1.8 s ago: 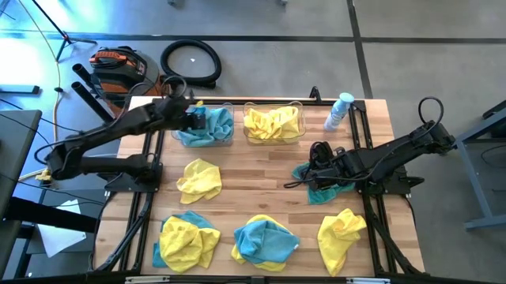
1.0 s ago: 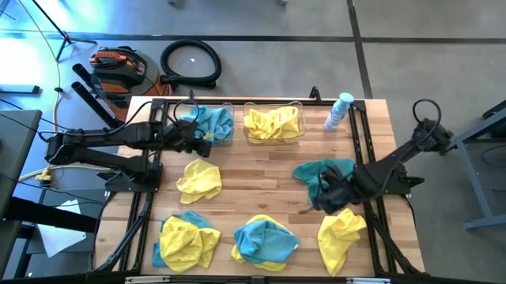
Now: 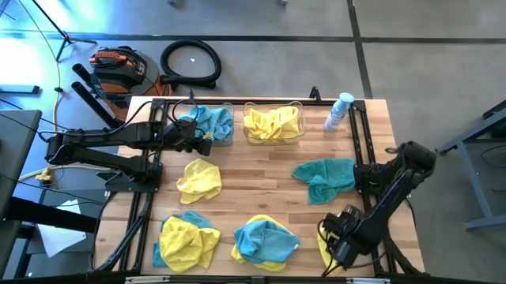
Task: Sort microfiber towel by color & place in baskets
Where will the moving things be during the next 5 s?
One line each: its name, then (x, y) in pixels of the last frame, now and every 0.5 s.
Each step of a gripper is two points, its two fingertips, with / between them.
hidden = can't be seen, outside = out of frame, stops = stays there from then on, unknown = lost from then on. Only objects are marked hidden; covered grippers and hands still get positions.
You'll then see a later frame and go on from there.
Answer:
yellow towel: (339, 239) (323, 221) (308, 202) (278, 142) (267, 123) stops
robot's left gripper: (207, 142)/(211, 143) (206, 141)/(211, 142) (206, 137)/(210, 140) (205, 133)/(209, 136) stops
robot's right gripper: (332, 236)/(339, 223) (331, 241)/(335, 236) (317, 210)/(317, 210) (289, 137)/(290, 137) (278, 115)/(278, 115) (269, 121)/(269, 120) (264, 131)/(270, 129) (262, 113)/(270, 110) (274, 129)/(282, 126) (270, 135)/(278, 132) (275, 122)/(283, 117)

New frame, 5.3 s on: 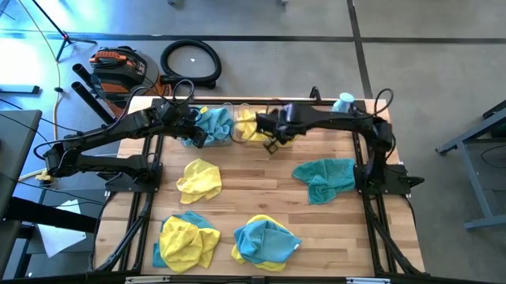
light blue towel: (266, 241) (266, 241) (266, 241) (266, 241) (266, 242) (266, 242) (263, 224) (247, 155) (212, 124) (204, 124) (203, 125)
robot's left gripper: (204, 131)/(208, 134) (210, 147)/(214, 149) (237, 167)/(242, 170) (255, 201)/(259, 205) (252, 222)/(257, 226) (254, 227)/(255, 228) (257, 209)/(257, 209) (239, 150)/(239, 150) (193, 100)/(193, 100) (203, 105)/(203, 105) (211, 122)/(211, 122)
robot's right gripper: (283, 135)/(283, 134) (307, 158)/(307, 158) (319, 165)/(320, 165) (321, 168)/(321, 168) (326, 169)/(326, 169) (326, 169)/(326, 169) (326, 168)/(326, 168) (325, 166)/(325, 166) (325, 162)/(325, 162) (324, 158)/(324, 158) (324, 158)/(324, 158)

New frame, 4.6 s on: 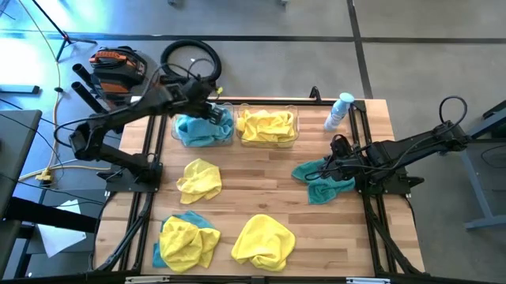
yellow towel: (263, 244) (263, 244) (263, 244) (263, 244) (263, 244) (263, 244) (263, 244) (263, 244) (263, 244) (260, 235) (257, 225)
robot's left gripper: (210, 110)/(210, 110) (212, 124)/(212, 124) (215, 127)/(218, 128) (210, 119)/(214, 119) (207, 126)/(211, 126) (217, 161)/(221, 162) (218, 183)/(219, 187) (202, 194)/(203, 199) (200, 198)/(200, 203) (200, 198)/(200, 203) (201, 187)/(201, 193)
robot's right gripper: (324, 158)/(324, 158) (324, 157)/(324, 157) (324, 157)/(324, 157) (324, 158)/(324, 158) (323, 159)/(323, 159) (314, 153)/(314, 153) (290, 168)/(290, 168) (279, 201)/(279, 201) (276, 246)/(278, 235) (267, 247)/(269, 234) (269, 225)/(270, 223)

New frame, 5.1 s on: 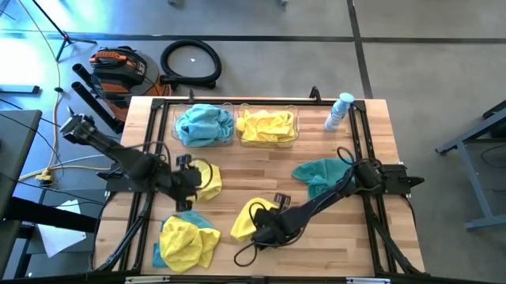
yellow towel: (257, 221) (275, 169) (293, 130) (289, 121) (279, 123) (274, 125) stops
robot's left gripper: (202, 182)/(202, 188) (200, 167)/(200, 172) (196, 164)/(198, 168) (196, 157)/(198, 161) (195, 156)/(198, 159) (195, 154)/(198, 157) (195, 154)/(198, 157) (195, 160)/(198, 163) (195, 166)/(197, 169) (196, 176)/(198, 179) (203, 176)/(207, 179)
robot's right gripper: (271, 218)/(271, 218) (285, 174)/(285, 173) (315, 128)/(315, 128) (286, 113)/(286, 113) (272, 121)/(272, 121) (268, 131)/(270, 129) (269, 127)/(273, 122) (276, 115)/(281, 110) (285, 128)/(291, 123) (295, 183)/(301, 180) (308, 202)/(312, 199)

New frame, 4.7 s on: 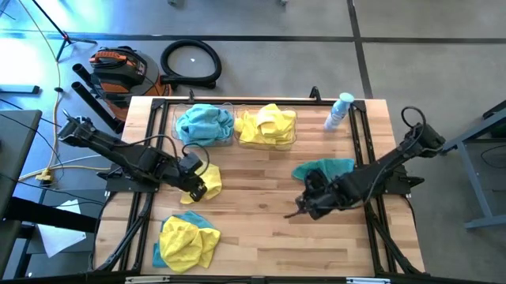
pale yellow towel: (200, 181) (202, 183) (204, 185) (212, 186) (238, 147) (253, 121) (259, 122) stops
robot's left gripper: (201, 179)/(204, 183) (205, 172)/(209, 174) (204, 175)/(208, 176) (218, 185)/(219, 185) (241, 137)/(241, 137) (254, 106)/(254, 106) (257, 118)/(257, 118) (258, 124)/(259, 125) (254, 111)/(257, 112) (267, 113)/(270, 115) (257, 129)/(260, 131)
robot's right gripper: (303, 193)/(308, 190) (312, 202)/(312, 201) (318, 197)/(319, 196) (320, 196)/(320, 195) (319, 190)/(319, 189) (317, 183)/(317, 182) (316, 177)/(317, 177) stops

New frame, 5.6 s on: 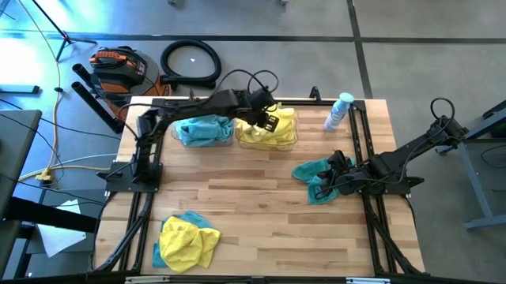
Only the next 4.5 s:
teal towel: (325, 179) (325, 179) (325, 179) (310, 183) (281, 180) (266, 165) (255, 148) (224, 127) (202, 119) (203, 126)
robot's left gripper: (261, 120)/(264, 121) (260, 147)/(263, 149) (251, 186)/(253, 190) (234, 176)/(235, 178) (234, 165)/(235, 169) (251, 146)/(253, 159) (248, 137)/(249, 140) (201, 101)/(201, 101) (199, 92)/(199, 92) (213, 114)/(213, 114)
robot's right gripper: (317, 175)/(318, 174) (318, 177)/(322, 172) (323, 189)/(329, 180) (313, 194)/(318, 189) (286, 186)/(287, 185) (266, 154)/(266, 154) (259, 145)/(259, 144) (262, 145)/(267, 139) (263, 141)/(268, 134) (273, 151)/(278, 145)

